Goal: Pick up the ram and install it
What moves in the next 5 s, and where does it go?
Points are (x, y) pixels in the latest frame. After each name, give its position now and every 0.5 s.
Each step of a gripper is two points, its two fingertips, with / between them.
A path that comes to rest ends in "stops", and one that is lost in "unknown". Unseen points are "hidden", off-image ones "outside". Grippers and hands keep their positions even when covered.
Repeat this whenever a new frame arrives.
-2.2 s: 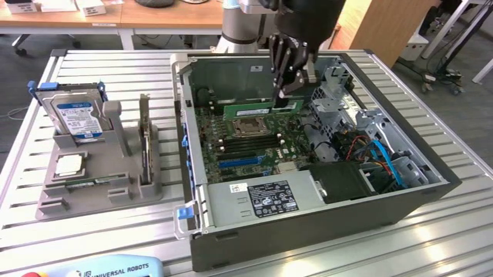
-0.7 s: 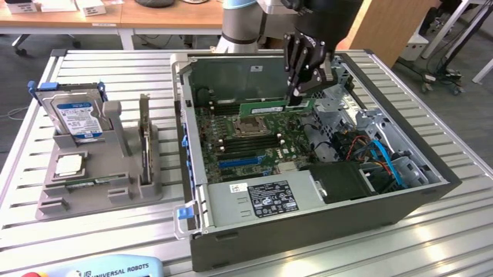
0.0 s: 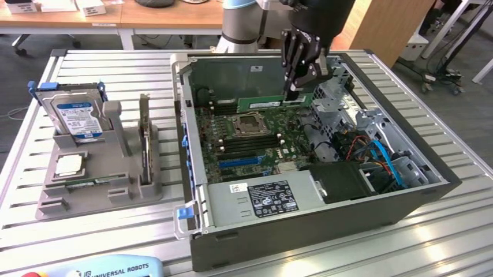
green RAM stick: (275, 103) (272, 99) (269, 95) (267, 92) (266, 89) (266, 88) (265, 89) (265, 90) (265, 90) (265, 92) (264, 95)
gripper: (288, 99)/(289, 99) (286, 94)/(286, 95) (283, 90)/(283, 91) (280, 86)/(281, 87) (278, 83)/(278, 84) (277, 82)/(278, 83) (277, 84)/(277, 85) (277, 84)/(277, 85) (277, 84)/(277, 85) (277, 85)/(277, 85) (276, 88)/(276, 89)

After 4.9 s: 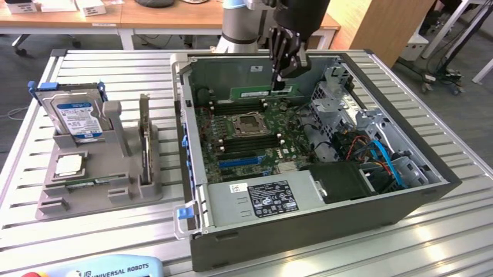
green RAM stick: (264, 94) (263, 97) (262, 101) (261, 104) (260, 106) (259, 109) (259, 112) (258, 113) (258, 116) (257, 118) (257, 120)
gripper: (276, 87)/(276, 88) (275, 91)/(275, 92) (274, 94)/(274, 95) (273, 98)/(273, 99) (272, 101)/(272, 102) (271, 104)/(271, 105) (270, 107)/(271, 107) (270, 109)/(270, 109) (269, 111)/(269, 112) (268, 114)/(269, 114) (268, 116)/(268, 116)

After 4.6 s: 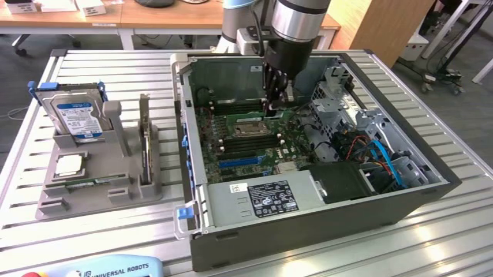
green RAM stick: (257, 119) (257, 121) (256, 123) (256, 125) (255, 128) (254, 130) (254, 132) stops
gripper: (268, 114)/(269, 115) (268, 116)/(268, 117) (267, 118)/(267, 119) (266, 121)/(267, 121) (266, 123)/(266, 124) (265, 126)/(265, 126) stops

